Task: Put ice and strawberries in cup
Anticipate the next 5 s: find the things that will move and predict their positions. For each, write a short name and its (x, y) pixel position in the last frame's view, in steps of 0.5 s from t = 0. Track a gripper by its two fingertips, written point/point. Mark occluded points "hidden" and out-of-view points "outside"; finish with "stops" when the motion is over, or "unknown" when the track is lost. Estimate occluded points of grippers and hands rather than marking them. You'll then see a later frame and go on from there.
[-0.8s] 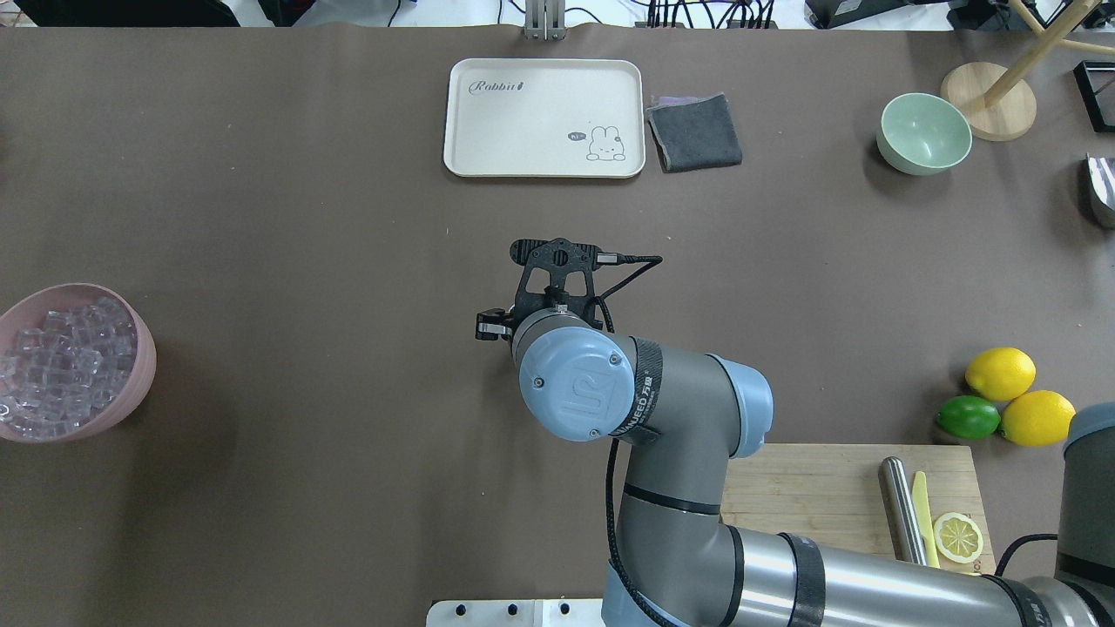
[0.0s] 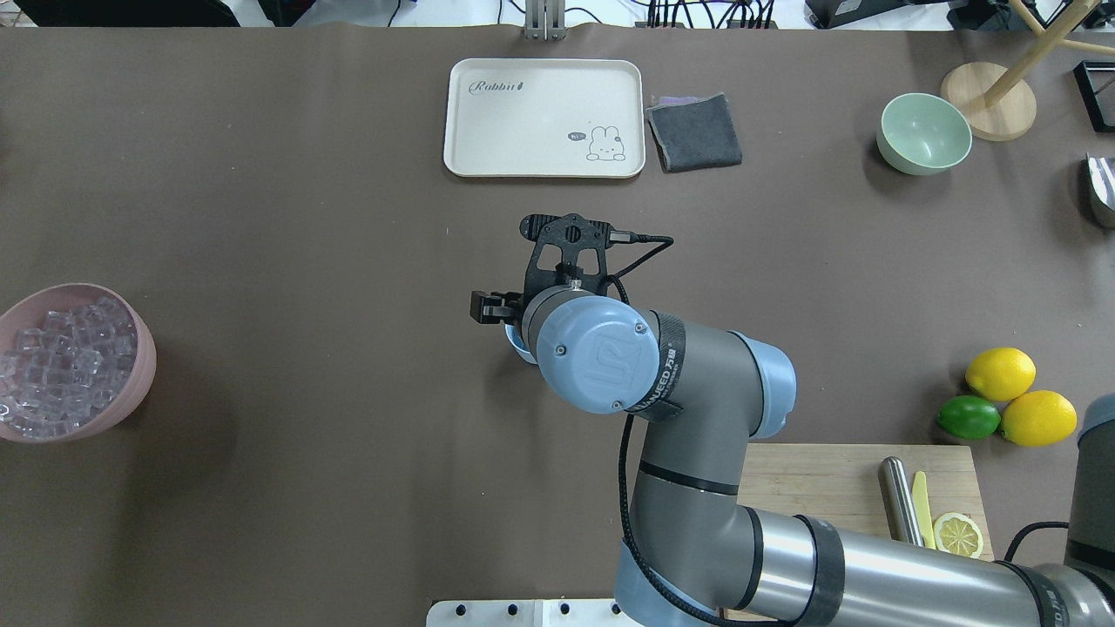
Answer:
robot's right gripper: (501, 299)/(572, 305) (605, 274)/(679, 281) (774, 216)/(853, 213) (1023, 200)/(1100, 188) outside outside outside outside outside outside outside

